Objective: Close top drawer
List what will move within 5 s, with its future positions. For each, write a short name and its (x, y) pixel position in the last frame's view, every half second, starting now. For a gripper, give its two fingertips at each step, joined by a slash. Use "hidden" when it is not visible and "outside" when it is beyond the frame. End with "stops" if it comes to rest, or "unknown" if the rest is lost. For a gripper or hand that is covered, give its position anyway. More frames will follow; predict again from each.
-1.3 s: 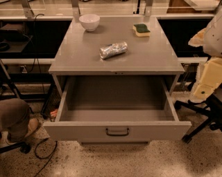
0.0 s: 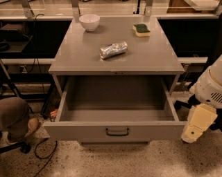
grey top drawer: (117, 109) (117, 109) (117, 109) (117, 109) (117, 109) (117, 105) (117, 103) (116, 98) (116, 93) (116, 91) (116, 90)
robot gripper with yellow fingers: (186, 140)/(191, 90) (181, 145)/(187, 107) (177, 147)/(182, 129) (172, 143)/(173, 135) (163, 136)/(162, 133) (157, 133)/(156, 130) (151, 128)/(150, 124) (145, 118)/(145, 115) (141, 110)/(140, 107) (138, 101)/(137, 99) (137, 99)/(136, 96)

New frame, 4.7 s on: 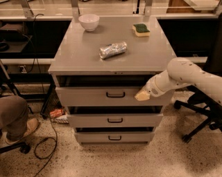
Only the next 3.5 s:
robot gripper with yellow fingers: (137, 99)/(136, 96) (137, 99)/(136, 96) (137, 99)/(136, 96) (137, 99)/(136, 96) (137, 99)/(136, 96) (137, 99)/(136, 96) (142, 111)/(148, 99) (146, 123)/(159, 102)

